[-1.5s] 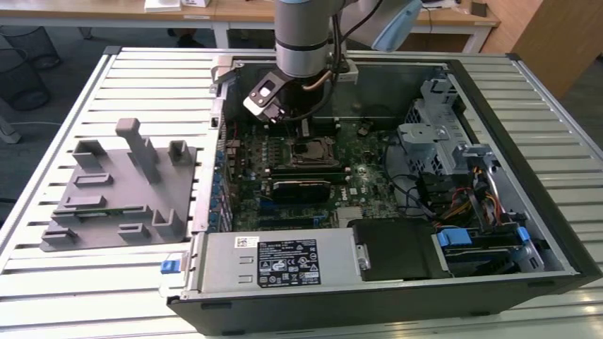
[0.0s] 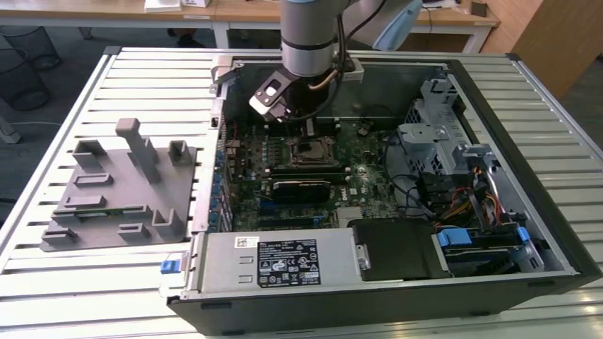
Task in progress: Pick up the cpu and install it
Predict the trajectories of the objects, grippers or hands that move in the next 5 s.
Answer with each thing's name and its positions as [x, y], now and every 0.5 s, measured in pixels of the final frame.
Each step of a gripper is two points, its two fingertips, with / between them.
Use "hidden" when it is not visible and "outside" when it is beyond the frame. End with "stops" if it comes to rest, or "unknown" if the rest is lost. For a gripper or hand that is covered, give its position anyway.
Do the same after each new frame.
gripper: [304, 154]/[304, 154] [304, 152]/[304, 152] [304, 152]/[304, 152] [307, 152]/[307, 152] [310, 152]/[310, 152] [312, 152]/[312, 152] [312, 151]/[312, 151] [312, 150]/[312, 149] [312, 148]/[312, 148] stops

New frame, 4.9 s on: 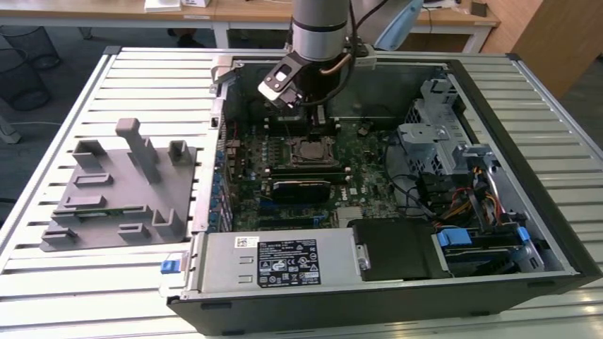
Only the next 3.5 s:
gripper: [313, 145]/[313, 145] [313, 143]/[313, 142] [314, 137]/[314, 137] [314, 130]/[314, 130] stops

